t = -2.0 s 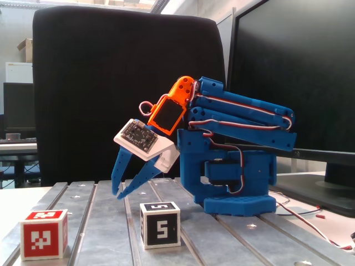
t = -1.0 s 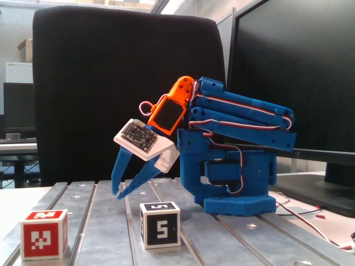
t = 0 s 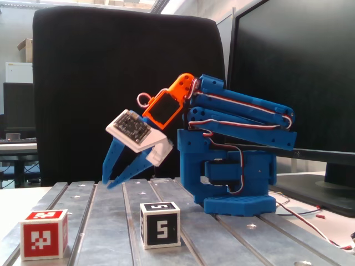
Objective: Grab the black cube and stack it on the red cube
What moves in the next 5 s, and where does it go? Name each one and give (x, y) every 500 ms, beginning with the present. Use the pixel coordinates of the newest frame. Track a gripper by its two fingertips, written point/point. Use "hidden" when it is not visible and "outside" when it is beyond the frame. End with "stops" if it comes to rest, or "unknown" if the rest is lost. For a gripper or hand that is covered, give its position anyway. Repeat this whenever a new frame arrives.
gripper: (104, 186)/(104, 186) (104, 164)/(104, 164) (93, 156)/(93, 155) (83, 153)/(82, 153) (113, 169)/(113, 169) (158, 189)/(157, 189) (171, 193)/(169, 193) (174, 196)/(149, 198) (178, 196)/(145, 199) (182, 204)/(150, 207) (183, 216)/(150, 219)

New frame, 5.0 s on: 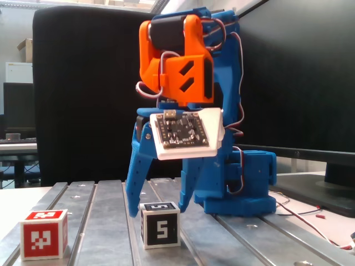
black cube marked 5: (160, 225) (160, 225) (162, 224) (157, 200) (130, 175) (87, 176) (52, 181) (45, 185) (45, 193) (46, 196) (46, 196)
gripper: (183, 216)/(150, 219) (183, 229)/(151, 232) (182, 231)/(156, 233) (181, 214)/(156, 217) (144, 171)/(117, 171) (104, 182)/(74, 184) (62, 190)/(30, 191) (60, 195)/(28, 196) (62, 198)/(31, 200) (65, 205)/(33, 207) (68, 201)/(0, 207)

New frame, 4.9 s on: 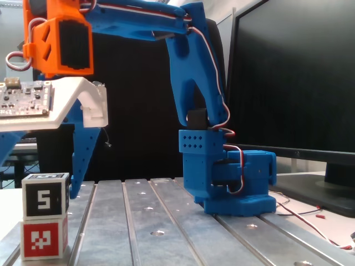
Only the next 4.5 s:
gripper: (66, 204)/(1, 210) (65, 167)/outside (39, 152)/(1, 152) (53, 141)/(34, 139) (82, 159)/(66, 155) (93, 168)/(92, 168) (99, 175)/(99, 175) (101, 189)/(101, 189) (110, 196)/(110, 196) (110, 196)/(110, 196)

